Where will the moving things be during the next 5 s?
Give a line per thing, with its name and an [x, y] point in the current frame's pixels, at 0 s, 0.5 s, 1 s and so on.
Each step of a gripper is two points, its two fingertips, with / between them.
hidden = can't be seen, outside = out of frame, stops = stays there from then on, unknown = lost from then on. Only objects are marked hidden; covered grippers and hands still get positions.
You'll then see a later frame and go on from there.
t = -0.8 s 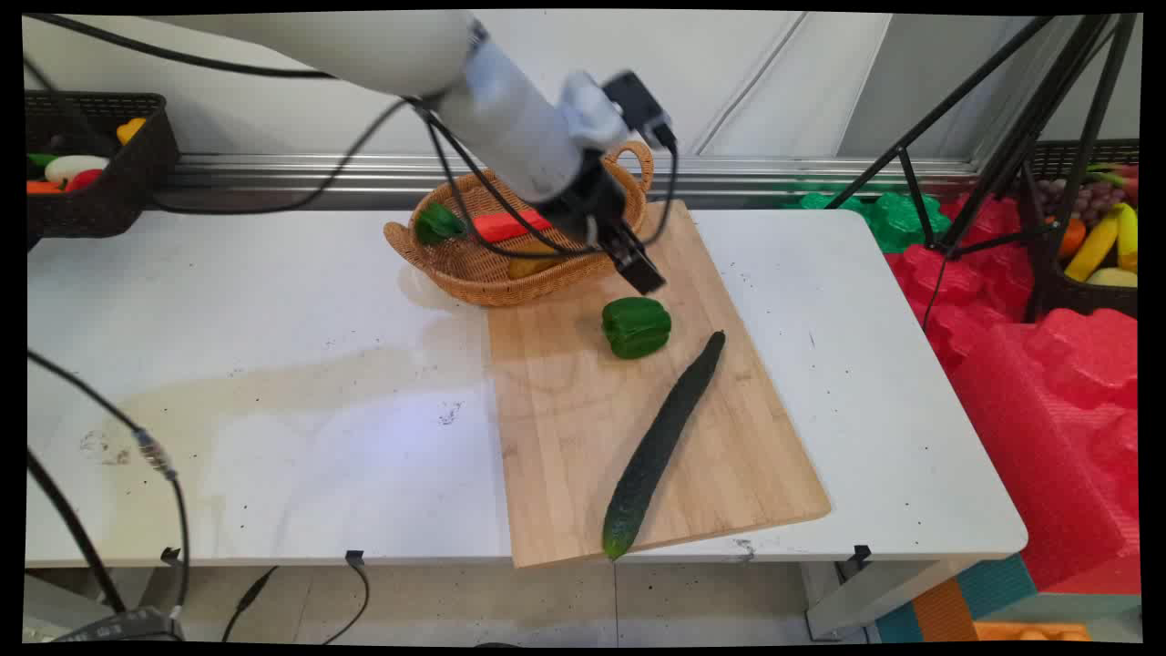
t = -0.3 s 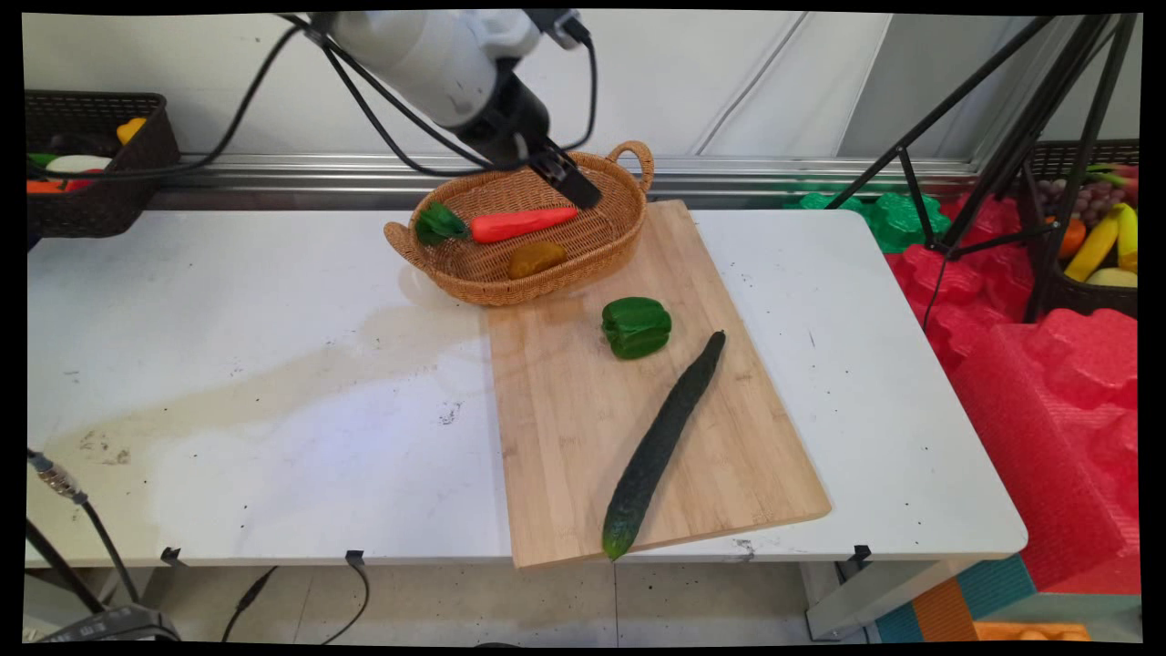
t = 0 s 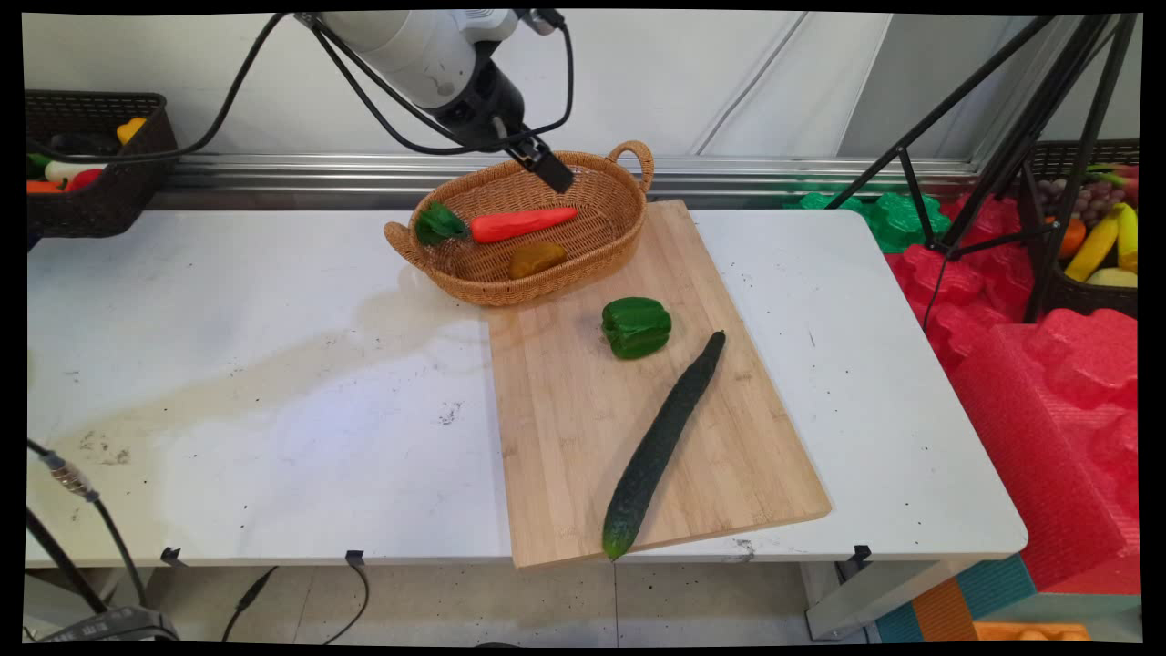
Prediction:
brown potato: [536, 261] [536, 261] [536, 261] [534, 261] [533, 261] [529, 259] [525, 237] [536, 205] [545, 231] [545, 309] [542, 346]
black robot gripper: [565, 186]/[554, 168] [546, 225]/[540, 204] [547, 254]/[541, 233] [549, 262]/[541, 241] [550, 265]/[541, 247] [547, 264]/[538, 248] [543, 241]/[534, 226] [550, 214]/[544, 196] [552, 243]/[546, 220] [548, 327]/[545, 296] [543, 364]/[541, 332]

